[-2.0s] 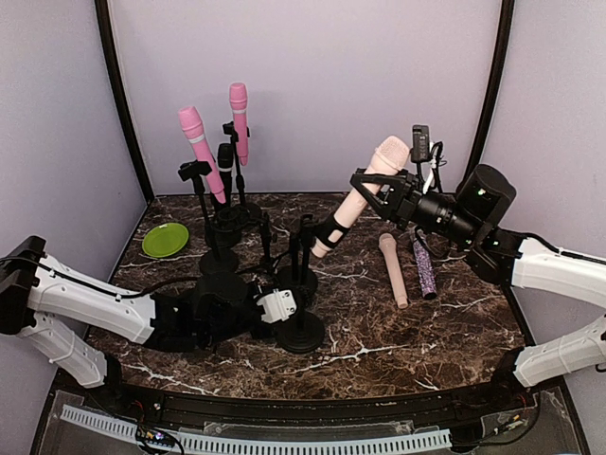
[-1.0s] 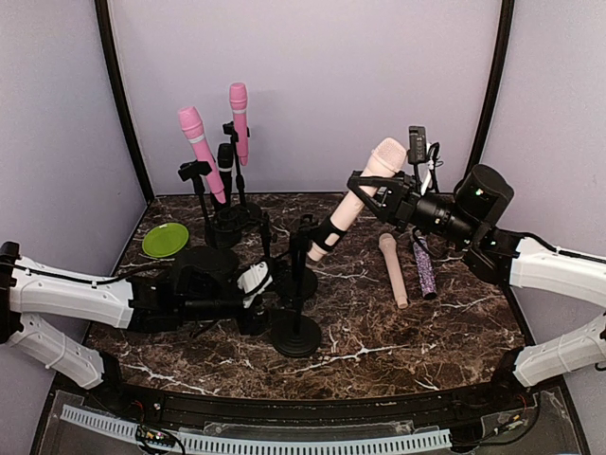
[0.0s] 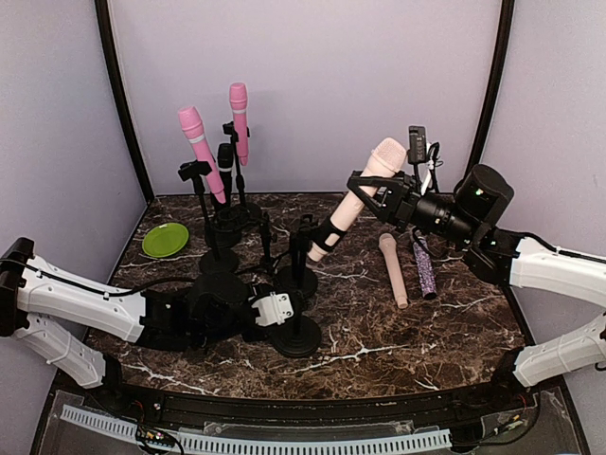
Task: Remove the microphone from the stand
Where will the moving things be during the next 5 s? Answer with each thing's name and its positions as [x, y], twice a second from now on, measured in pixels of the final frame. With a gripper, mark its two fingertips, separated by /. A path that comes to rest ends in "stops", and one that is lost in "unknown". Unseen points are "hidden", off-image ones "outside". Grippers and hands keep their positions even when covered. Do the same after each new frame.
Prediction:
beige microphone: [359, 197] [359, 196] [356, 197] [351, 200] [350, 200] [350, 199] [350, 198] [349, 197] [344, 201] [334, 202] [326, 201]
short black microphone stand: [299, 299] [299, 299] [296, 300] [291, 303] [290, 303] [290, 303] [289, 303] [287, 302] [286, 304] stops
robot's left gripper: [282, 290]/[288, 310] [285, 297]/[288, 305] [281, 300]/[285, 306] [277, 312]/[280, 313] [266, 317]/[272, 318] [268, 304]/[275, 305] [270, 305]/[274, 305] [269, 299]/[270, 299] [266, 309]/[267, 307] [252, 275]/[261, 274] [251, 293]/[259, 313]
robot's right gripper: [350, 181]/[354, 176] [350, 181]/[354, 176] [349, 183]/[352, 177] [344, 186]/[347, 180] [342, 186]/[345, 180] [341, 186]/[345, 180] [341, 185]/[345, 179] [341, 184]/[344, 178] [333, 190]/[336, 183] [322, 190]/[326, 182] [312, 191]/[317, 183]

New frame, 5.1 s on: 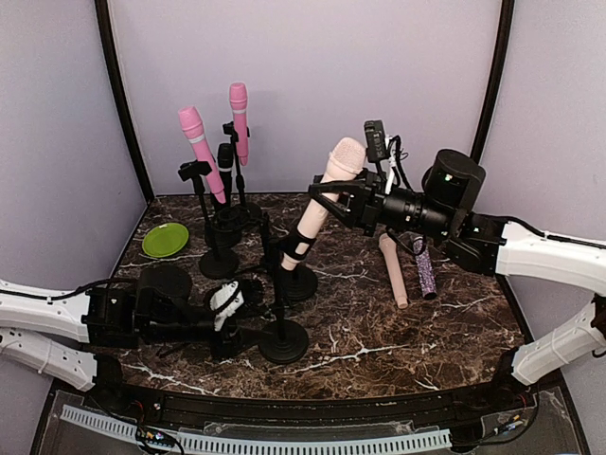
beige microphone: [324, 201] [325, 200] [325, 200] [324, 201] [323, 201] [322, 201] [322, 202] [318, 203] [316, 226] [315, 254] [315, 254]
short black microphone stand: [282, 305] [282, 305] [282, 305] [282, 305] [282, 305] [282, 305] [282, 305] [281, 307] [282, 313] [282, 321] [282, 321]
robot's left gripper: [263, 310]/[271, 333] [264, 299]/[273, 323] [263, 297]/[272, 321] [262, 304]/[267, 317] [263, 306]/[271, 324] [265, 296]/[274, 318] [270, 305]/[275, 315] [271, 309]/[277, 320] [252, 284]/[268, 309] [259, 277]/[275, 303] [268, 280]/[281, 302]
robot's right gripper: [311, 191]/[316, 183] [313, 191]/[318, 183] [312, 191]/[318, 183] [310, 191]/[315, 183] [310, 191]/[315, 183] [309, 191]/[315, 183] [308, 192]/[314, 184] [305, 193]/[311, 185] [301, 229]/[315, 212] stops

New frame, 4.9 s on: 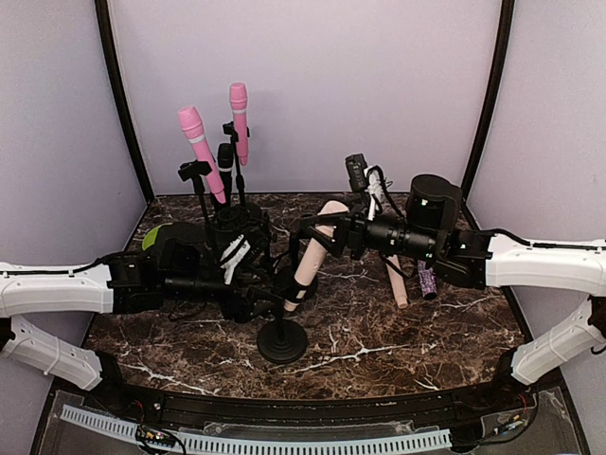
beige microphone: [315, 254] [315, 253] [314, 253] [317, 250] [319, 248] [322, 245] [325, 244] [328, 242] [331, 242] [336, 241] [341, 245]
short black microphone stand: [282, 321] [282, 321] [283, 321] [286, 320] [289, 320] [292, 319] [294, 318] stops
robot's left gripper: [267, 279]/[280, 301] [277, 293]/[280, 300] [277, 297]/[279, 305] [280, 291]/[282, 299] [283, 291]/[285, 299] [286, 290]/[288, 298] [290, 294]/[292, 302] [292, 293]/[294, 302] stops
robot's right gripper: [301, 224]/[316, 212] [301, 223]/[311, 215] [300, 226]/[306, 216] [309, 210]/[321, 208] [314, 215]/[322, 208] [311, 206]/[323, 204] [309, 214]/[316, 207] [314, 209]/[322, 204] [326, 200]/[337, 201] [331, 201]/[341, 202] [336, 211]/[341, 207]

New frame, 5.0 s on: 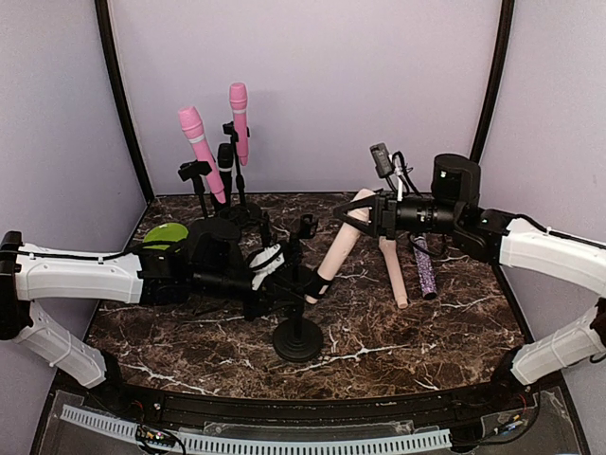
beige microphone: [341, 245] [344, 246] [347, 242] [353, 234] [365, 234] [378, 243] [376, 264] [365, 270] [357, 269] [357, 288] [355, 294]
short black microphone stand: [298, 318] [299, 318] [299, 317] [299, 313] [300, 306] [300, 297] [279, 283] [270, 279] [265, 280] stops
robot's left gripper: [296, 292]/[298, 300] [296, 292]/[298, 301] [298, 290]/[300, 298] [299, 288]/[301, 296] [295, 285]/[298, 293] [302, 267]/[308, 273] [289, 245]/[295, 250] [276, 246]/[284, 252] [246, 257]/[265, 271] [190, 189]/[219, 200] [157, 181]/[182, 187]
robot's right gripper: [336, 211]/[341, 206] [339, 212]/[344, 207] [345, 203]/[353, 202] [354, 195]/[362, 197] [380, 166]/[389, 170] [379, 191]/[392, 191] [365, 229]/[379, 228] [350, 238]/[365, 238] [340, 235]/[355, 235] [339, 260]/[358, 258] [336, 258]/[361, 251]

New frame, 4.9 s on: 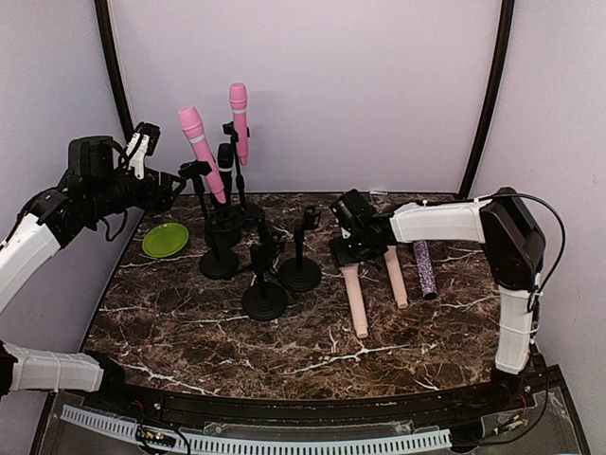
beige microphone: [355, 294] [355, 295] [355, 295] [343, 296] [340, 297] stops
pink microphone: [202, 153] [202, 153] [202, 153] [202, 153] [203, 152] [196, 149] [194, 124] [202, 119] [241, 110] [267, 106] [276, 108]
tall black microphone stand: [210, 227] [210, 227] [210, 227] [210, 227] [210, 227] [202, 225] [199, 213] [199, 217] [242, 223] [269, 223] [276, 224]
robot's left gripper: [160, 175]/[186, 183] [171, 225]/[190, 226] [186, 206]/[197, 208] [199, 201]/[206, 204] [204, 201]/[207, 202] [196, 199]/[199, 200] [189, 182]/[192, 184] [191, 180]/[194, 181] [236, 188]/[237, 190] [273, 189]/[274, 191] [275, 188]/[276, 190]
robot's right gripper: [335, 257]/[358, 252] [343, 261]/[368, 253] [346, 250]/[375, 243] [349, 236]/[379, 232] [352, 239]/[383, 237] [359, 235]/[390, 236] [365, 216]/[395, 218] [353, 198]/[377, 194] [292, 211]/[308, 201] [263, 233]/[274, 222] [265, 234]/[269, 229]

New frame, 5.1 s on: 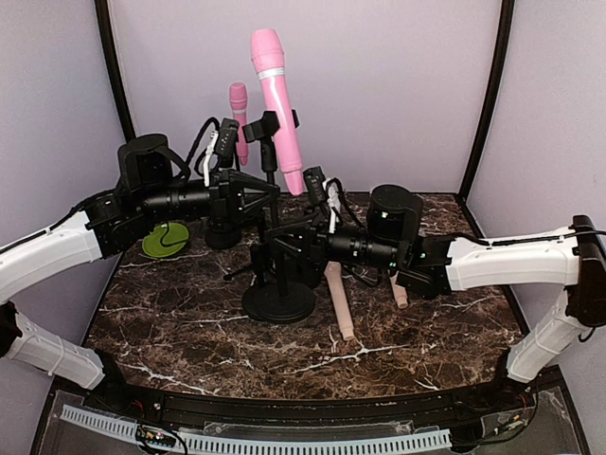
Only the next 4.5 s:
pink microphone: [277, 109] [309, 115] [328, 99] [346, 94] [350, 94] [345, 94] [341, 93] [316, 83] [289, 73] [281, 79]
tall black microphone stand: [277, 225] [299, 223] [305, 208] [309, 201] [310, 202] [309, 203] [309, 205] [289, 198] [268, 192] [257, 194]
robot's left gripper: [276, 189]/[278, 192] [267, 214]/[273, 229] [297, 252]/[305, 269] [308, 257]/[317, 271] [281, 228]/[295, 244] [304, 251]/[319, 268] [311, 255]/[314, 259] [309, 257]/[310, 262] [278, 243]/[279, 248] [264, 241]/[268, 246]
robot's right gripper: [268, 234]/[273, 229] [288, 229]/[295, 225] [292, 215]/[299, 212] [296, 207]/[303, 204] [299, 207]/[306, 204] [299, 207]/[305, 205] [296, 212]/[302, 209] [293, 212]/[294, 208] [295, 201]/[302, 188] [279, 206]/[298, 198]

